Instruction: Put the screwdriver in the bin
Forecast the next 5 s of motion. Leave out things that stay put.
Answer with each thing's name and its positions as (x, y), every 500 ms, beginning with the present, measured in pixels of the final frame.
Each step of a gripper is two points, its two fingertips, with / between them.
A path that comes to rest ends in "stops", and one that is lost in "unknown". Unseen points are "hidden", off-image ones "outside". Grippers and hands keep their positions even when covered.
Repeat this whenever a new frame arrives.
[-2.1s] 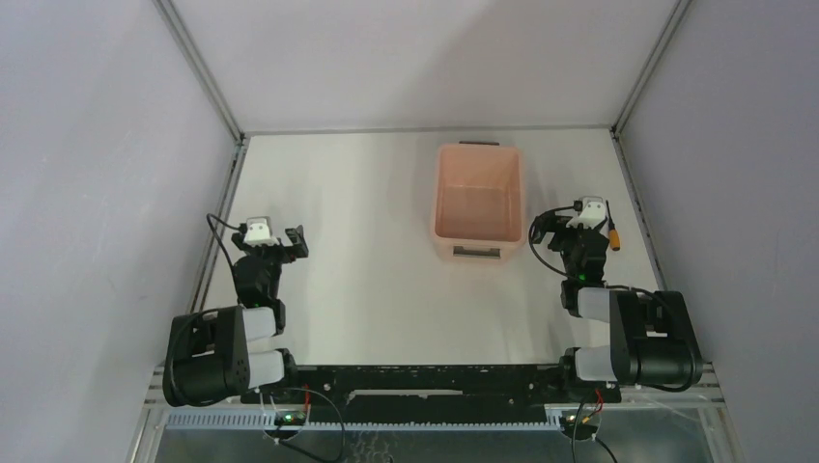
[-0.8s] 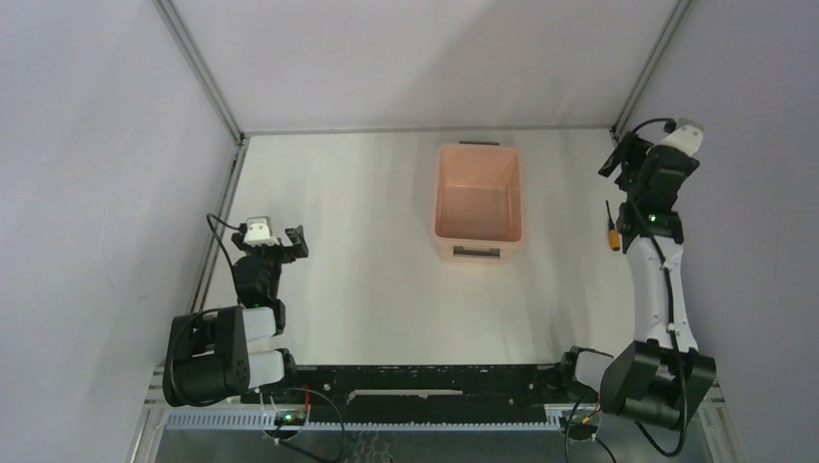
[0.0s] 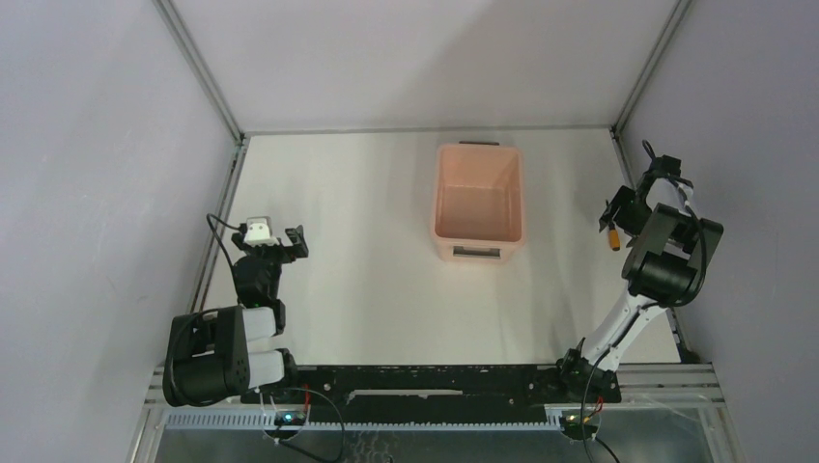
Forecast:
orange-handled screwdriver: (612, 228) (612, 228) (609, 214) (578, 144) (534, 91) (473, 178) (476, 213) stops
right gripper: (600, 230)/(627, 244) (605, 231)/(621, 238) (598, 221)/(608, 226) (567, 151)/(575, 158) (524, 96)/(532, 104) (467, 181)/(477, 184) (470, 217)/(480, 220) (464, 218)/(484, 221) (481, 144)/(505, 149) (530, 143)/(553, 150) (547, 197)/(568, 204)

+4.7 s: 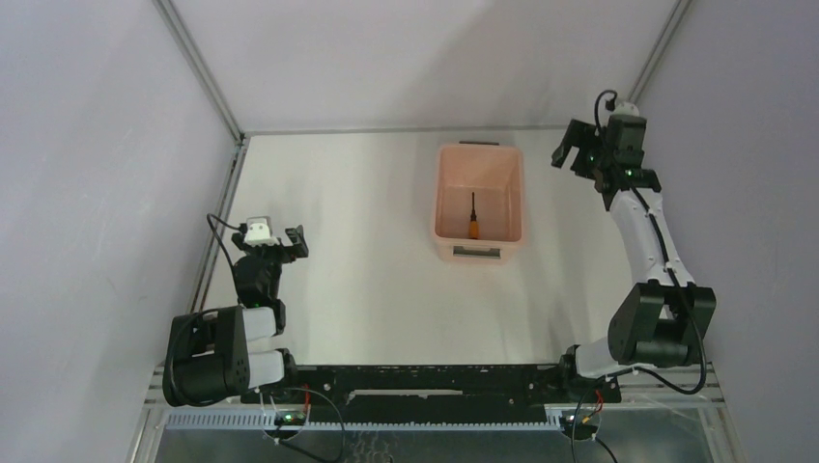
right gripper: (555, 165)/(577, 173) (541, 218)/(562, 225) (544, 226)/(563, 233) (550, 220)/(569, 226) (555, 218)/(573, 225) (560, 215)/(578, 222) (562, 212)/(581, 220) (563, 208)/(581, 217) (555, 207)/(573, 216) (540, 219)/(558, 227) (539, 215)/(557, 223)

